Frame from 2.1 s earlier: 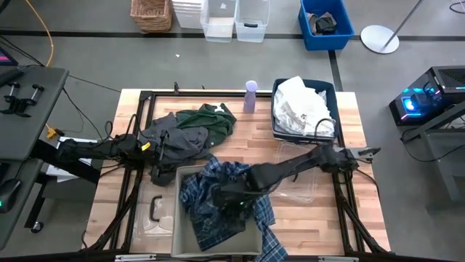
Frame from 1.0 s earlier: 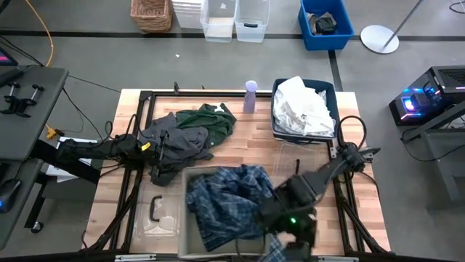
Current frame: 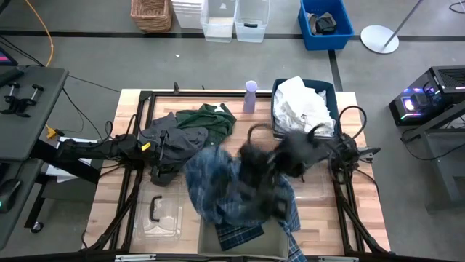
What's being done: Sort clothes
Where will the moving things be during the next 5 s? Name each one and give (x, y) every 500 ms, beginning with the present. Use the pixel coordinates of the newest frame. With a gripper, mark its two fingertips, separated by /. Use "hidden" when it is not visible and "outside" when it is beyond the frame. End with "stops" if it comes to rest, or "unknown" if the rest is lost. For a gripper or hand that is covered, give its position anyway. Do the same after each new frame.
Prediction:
blue plaid shirt: (242, 199) (250, 206) (257, 213) (263, 215) (259, 215) (250, 207) (246, 211) (248, 212) (245, 208) (247, 201) (253, 194)
grey fabric bin: (245, 213) (247, 212) (249, 211) (241, 203) (220, 194) (208, 190) (203, 193) (205, 195) (206, 196) (211, 191) (220, 183)
right gripper: (225, 187)/(227, 192) (246, 210)/(249, 215) (268, 233)/(270, 237) (251, 231)/(253, 236) (225, 192)/(227, 197) (194, 169)/(195, 174) (189, 189)/(191, 194) (196, 190)/(198, 194) (206, 174)/(208, 179) (212, 169)/(214, 174) (214, 177)/(217, 182)

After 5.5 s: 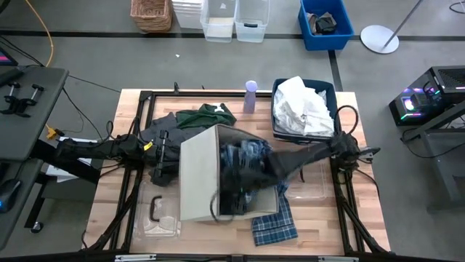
blue plaid shirt: (259, 186) (287, 208) (264, 198) (245, 188) (244, 187) (243, 186) (243, 183) stops
grey fabric bin: (228, 175) (258, 201) (240, 184) (229, 173) stops
left gripper: (185, 148)/(181, 167) (185, 148)/(181, 167) (185, 148)/(181, 167) (185, 148)/(181, 167) (185, 148)/(181, 167) (182, 148)/(178, 166) (178, 140)/(173, 158) (189, 131)/(181, 148) (213, 132)/(206, 149) (216, 131)/(211, 149) (218, 140)/(213, 154)
right gripper: (217, 185)/(219, 190) (255, 221)/(259, 226) (240, 208)/(243, 212) (228, 190)/(233, 196) (218, 185)/(229, 200) (210, 175)/(224, 197) (207, 156)/(214, 179) (205, 147)/(206, 166) (204, 153)/(208, 173) stops

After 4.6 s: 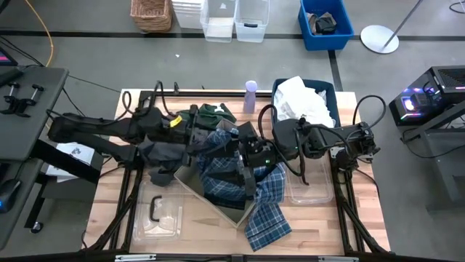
left gripper: (217, 131)/(211, 148) (219, 143)/(214, 155) (215, 135)/(214, 138) (211, 139)/(210, 141) (207, 143)/(206, 145) (199, 144)/(197, 149) (208, 147)/(199, 163) (214, 147)/(202, 168) (216, 146)/(205, 169) (219, 154)/(209, 175) (219, 154)/(214, 166)
right gripper: (204, 154)/(208, 175) (204, 154)/(208, 175) (217, 158)/(221, 179) (224, 149)/(226, 170) (231, 141)/(231, 161) (231, 149)/(232, 168) (214, 182)/(221, 200) (206, 192)/(216, 210) (203, 179)/(211, 199) (201, 172)/(209, 193) (196, 146)/(196, 164)

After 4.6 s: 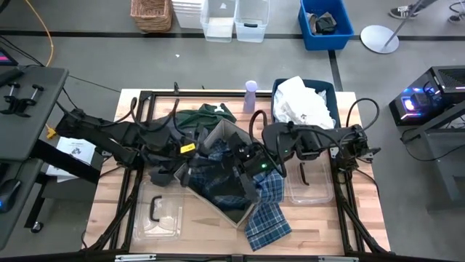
blue plaid shirt: (241, 188) (243, 188) (246, 188) (243, 188) (241, 188) (241, 187) (240, 186) (239, 186) (233, 182) (228, 178) (225, 176)
left gripper: (220, 157)/(209, 177) (219, 153)/(215, 163) (230, 178)/(227, 182) (234, 168)/(232, 173) (231, 159)/(221, 175) (216, 144)/(209, 163) (206, 132)/(197, 152) (199, 124)/(188, 145) (196, 124)/(186, 145) (192, 124)/(184, 144) (189, 128)/(181, 147)
right gripper: (201, 172)/(209, 193) (195, 140)/(193, 156) (226, 92)/(219, 111) (245, 111)/(241, 130) (262, 133)/(252, 148) (275, 183)/(268, 203) (275, 201)/(272, 216) (266, 197)/(267, 202) (253, 188)/(254, 193) (240, 180)/(241, 184) (227, 171)/(230, 181)

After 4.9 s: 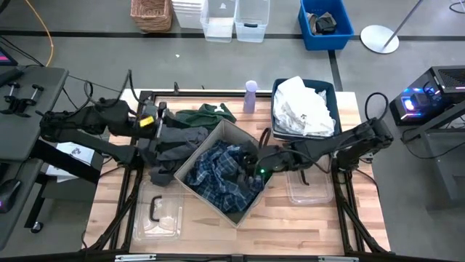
dark grey garment: (174, 146) (174, 146) (174, 146) (174, 146) (173, 147) (171, 148) (189, 122) (240, 166) (232, 167) (231, 173) (235, 173)
dark green garment: (206, 124) (206, 124) (206, 124) (206, 124) (206, 124) (206, 124) (195, 132) stops
left gripper: (190, 126)/(183, 146) (184, 137)/(170, 154) (181, 142)/(167, 157) (175, 148)/(169, 154) (174, 153)/(171, 156) (178, 151)/(175, 154) (192, 115)/(190, 119) (222, 163)/(219, 167) (226, 172)/(224, 177) (225, 183)/(222, 187) (223, 158)/(209, 182)
right gripper: (229, 174)/(232, 180) (222, 158)/(225, 182) (218, 170)/(222, 191) (222, 161)/(222, 178) (229, 151)/(224, 168) (228, 154)/(223, 170) (235, 148)/(229, 165) (270, 123)/(261, 141) (292, 124)/(278, 141) stops

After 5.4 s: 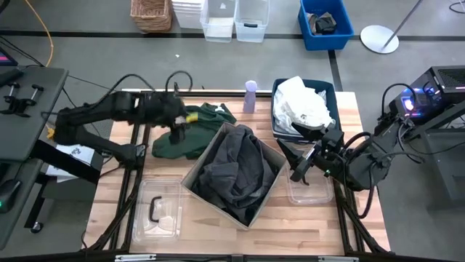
dark green garment: (195, 132) (195, 132) (195, 132) (196, 126) (204, 102) (211, 123) (219, 151) (229, 148) (232, 163) (235, 178) (232, 183)
left gripper: (198, 120)/(186, 140) (205, 117)/(192, 134) (207, 119)/(198, 128) (206, 114)/(203, 117) (192, 92)/(191, 96) (197, 99)/(196, 103) (217, 117)/(216, 121) (225, 125)/(223, 129) (227, 142)/(224, 145) (228, 159)/(225, 161) (227, 170)/(221, 174)
right gripper: (291, 123)/(276, 140) (283, 125)/(268, 139) (274, 127)/(260, 140) (270, 134)/(258, 148) (272, 137)/(261, 152) (288, 125)/(275, 141) (305, 116)/(290, 132) stops

